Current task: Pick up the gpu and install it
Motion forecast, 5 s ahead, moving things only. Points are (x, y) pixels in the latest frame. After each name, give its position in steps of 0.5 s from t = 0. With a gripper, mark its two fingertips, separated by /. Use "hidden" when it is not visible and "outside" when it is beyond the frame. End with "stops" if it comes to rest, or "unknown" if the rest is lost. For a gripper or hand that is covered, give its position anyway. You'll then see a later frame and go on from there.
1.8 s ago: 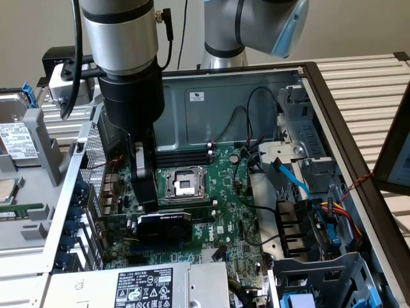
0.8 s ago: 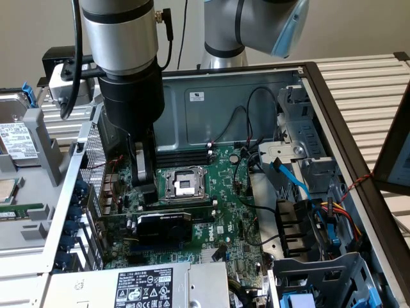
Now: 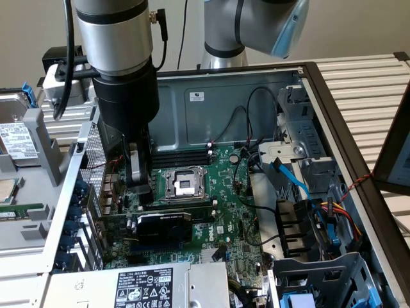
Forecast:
gripper: (153, 209)/(153, 210) (149, 211)/(149, 211) (149, 213)/(149, 213) (148, 215)/(148, 215) (145, 217)/(145, 217) (144, 218)/(144, 218) (144, 221)/(143, 221) (143, 221)/(143, 222) stops

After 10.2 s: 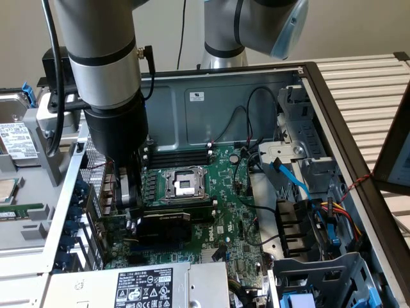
gripper: (142, 226)/(142, 226) (142, 226)/(142, 226) (142, 226)/(142, 227) (142, 227)/(142, 227) (142, 228)/(142, 228) (142, 228)/(142, 228) (140, 224)/(140, 224) (142, 215)/(142, 215) stops

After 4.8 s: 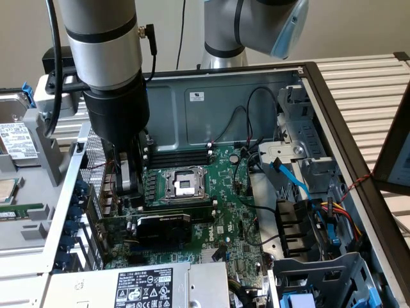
gripper: (143, 214)/(143, 214) (144, 214)/(144, 214) (148, 213)/(148, 214) (149, 213)/(149, 213) (156, 213)/(156, 213) (164, 212)/(164, 212) (170, 212)/(170, 212) (175, 213)/(175, 213) (179, 218)/(179, 219) (177, 222)/(177, 222) (175, 224)/(175, 224)

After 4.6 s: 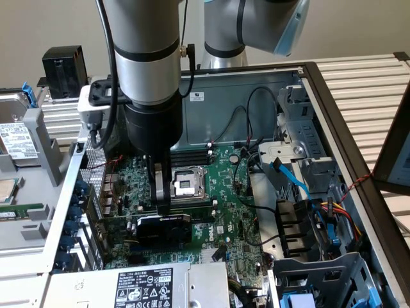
gripper: (176, 222)/(176, 222) (175, 224)/(175, 224) (176, 225)/(176, 226) (173, 224)/(173, 224) (164, 222)/(164, 223) (159, 223)/(159, 223) (157, 223)/(157, 223) (152, 224)/(152, 225) (150, 227)/(150, 228) (151, 229)/(151, 229) (148, 218)/(148, 218)

